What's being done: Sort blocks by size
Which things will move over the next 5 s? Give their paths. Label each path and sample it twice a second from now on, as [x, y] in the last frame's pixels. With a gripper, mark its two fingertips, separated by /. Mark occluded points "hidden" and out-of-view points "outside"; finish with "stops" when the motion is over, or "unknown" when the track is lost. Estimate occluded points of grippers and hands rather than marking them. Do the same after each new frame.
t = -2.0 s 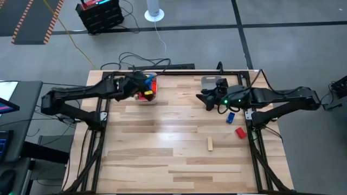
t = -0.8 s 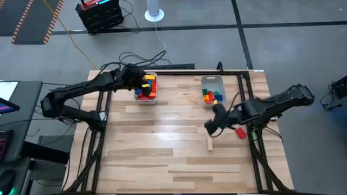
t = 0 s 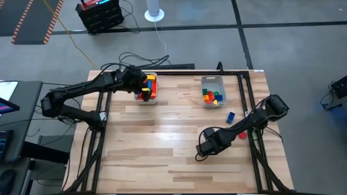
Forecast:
natural wooden block: hidden hidden hidden [198, 128] [187, 119] [179, 111] [178, 108] [176, 104] [173, 98] hidden hidden
robot's left gripper: [148, 86]/[152, 90] [146, 87]/[149, 92] [147, 91]/[150, 96] [156, 97]/[158, 102] [165, 99]/[166, 104] [171, 101]/[170, 107] [177, 96]/[177, 104] [186, 99]/[186, 106] [185, 99]/[185, 102] [160, 88]/[161, 91] [147, 86]/[150, 89]
robot's right gripper: [207, 150]/[215, 148] [208, 147]/[214, 146] [206, 145]/[209, 143] [201, 133]/[204, 130] [188, 123]/[190, 120] [180, 115]/[181, 112] [178, 107]/[180, 103] [178, 112]/[180, 108] [180, 115]/[183, 108] [190, 120]/[194, 113] [189, 121]/[194, 115]

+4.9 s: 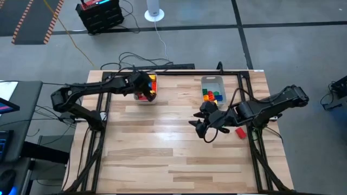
blue block: hidden hidden hidden hidden hidden [230, 119] hidden [194, 115] [188, 109] [185, 103] [184, 102]
robot's left gripper: [149, 86]/[152, 89] [147, 89]/[152, 93] [156, 85]/[161, 89] [147, 85]/[151, 90] [145, 88]/[149, 93] [145, 88]/[149, 93] [145, 88]/[148, 93] [148, 93]/[150, 99] [168, 107]/[166, 113] [182, 100]/[180, 106] [184, 95]/[183, 102]
robot's right gripper: [189, 121]/[194, 115] [208, 130]/[215, 125] [224, 128]/[232, 125] [227, 123]/[236, 123] [227, 117]/[235, 120] [227, 116]/[235, 118] [226, 119]/[232, 121] [207, 121]/[210, 121] [186, 113]/[187, 111] [183, 106]/[184, 104] [183, 106]/[183, 103]

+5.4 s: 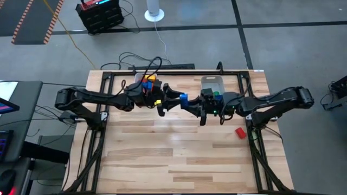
blue block: [184, 101] [182, 104] [179, 106] [178, 108] hidden [141, 87] stops
robot's left gripper: [184, 94]/[184, 100] [185, 97]/[185, 99] [185, 97]/[185, 99] [179, 93]/[179, 95] [151, 83]/[154, 85] [145, 80]/[150, 83] [154, 72]/[159, 77] [150, 78]/[155, 84] [145, 75]/[150, 81] stops
robot's right gripper: [182, 107]/[183, 104] [177, 111]/[177, 108] [177, 113]/[178, 109] [188, 115]/[190, 110] [193, 124]/[197, 118] [218, 135]/[225, 130] [233, 134]/[240, 128] [235, 134]/[241, 127] [236, 136]/[242, 130] [221, 143]/[228, 137] [235, 138]/[241, 131]

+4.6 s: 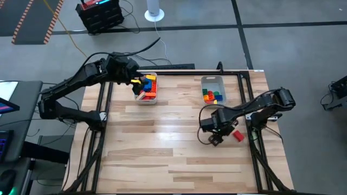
red block: [238, 136] [238, 136] [234, 136] [228, 137] [226, 138] [223, 138] [198, 118] [186, 108] [179, 103] [172, 97] [170, 95]
robot's left gripper: [143, 75]/[148, 82] [143, 75]/[148, 82] [144, 76]/[148, 82] [144, 76]/[148, 82] [144, 76]/[148, 83] [144, 76]/[148, 83] [152, 84]/[154, 91] [165, 101]/[166, 107] [171, 100]/[172, 108] [180, 99]/[181, 106] [181, 101]/[181, 104]
robot's right gripper: [220, 140]/[227, 134] [237, 138]/[243, 132] [235, 140]/[242, 134] [226, 140]/[232, 134] [223, 140]/[229, 134] [222, 141]/[226, 137] [196, 123]/[198, 120] [179, 99]/[181, 96] [170, 95]/[171, 92] [170, 100]/[171, 96] [170, 101]/[171, 96]

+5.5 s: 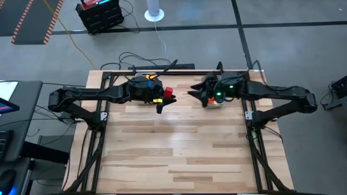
red block: [168, 93] [154, 88] [150, 89] stops
robot's left gripper: [176, 96]/[177, 99] [149, 85]/[151, 87] [145, 89]/[150, 92] [142, 88]/[146, 93] [142, 107]/[145, 112] [140, 110]/[142, 113] [139, 115]/[139, 117] stops
robot's right gripper: [186, 93]/[189, 88] [194, 104]/[197, 99] [191, 115]/[195, 109] [204, 106]/[208, 100] [216, 105]/[217, 103] [225, 100]/[225, 100] [219, 106]/[220, 106] stops

